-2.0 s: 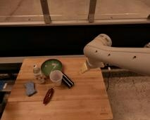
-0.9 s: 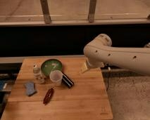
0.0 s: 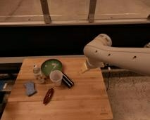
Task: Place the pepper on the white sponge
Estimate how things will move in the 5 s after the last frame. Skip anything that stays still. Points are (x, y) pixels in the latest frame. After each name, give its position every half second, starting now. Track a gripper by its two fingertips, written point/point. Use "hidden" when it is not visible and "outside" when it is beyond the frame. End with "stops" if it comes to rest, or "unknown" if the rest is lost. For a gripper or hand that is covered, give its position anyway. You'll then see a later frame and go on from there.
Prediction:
robot's right gripper: (83, 72)/(100, 66) (81, 69)/(99, 64) (73, 73)/(90, 69) (60, 75)/(77, 69) (60, 75)/(77, 69) (59, 81)/(76, 75) (53, 90)/(70, 83) (48, 94)/(65, 86) (43, 97)/(60, 89) (43, 97)/(59, 89) (42, 99)/(57, 91)

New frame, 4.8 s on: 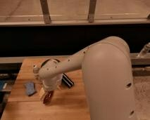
dark red pepper: (49, 96) (49, 96) (49, 96) (49, 96) (47, 98) (47, 96) (45, 92) (41, 87) (31, 86) (27, 86) (28, 87)
robot's right gripper: (42, 99)/(58, 91) (40, 100)/(55, 92) (39, 100)/(54, 93) (41, 100)/(51, 95) (46, 97)/(47, 96) (46, 96)/(47, 95) (45, 90)/(46, 90) (40, 86)/(41, 86) (31, 85)/(32, 84) (25, 86)/(26, 85) (26, 88)/(27, 87)

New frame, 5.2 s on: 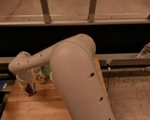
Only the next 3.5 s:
robot's right gripper: (27, 88)/(28, 87) (28, 87)/(28, 86) (29, 86)/(30, 86) (29, 87)/(30, 86) (27, 89)/(31, 85) (23, 93)/(34, 83) (21, 92)/(34, 81) (20, 91)/(33, 79)

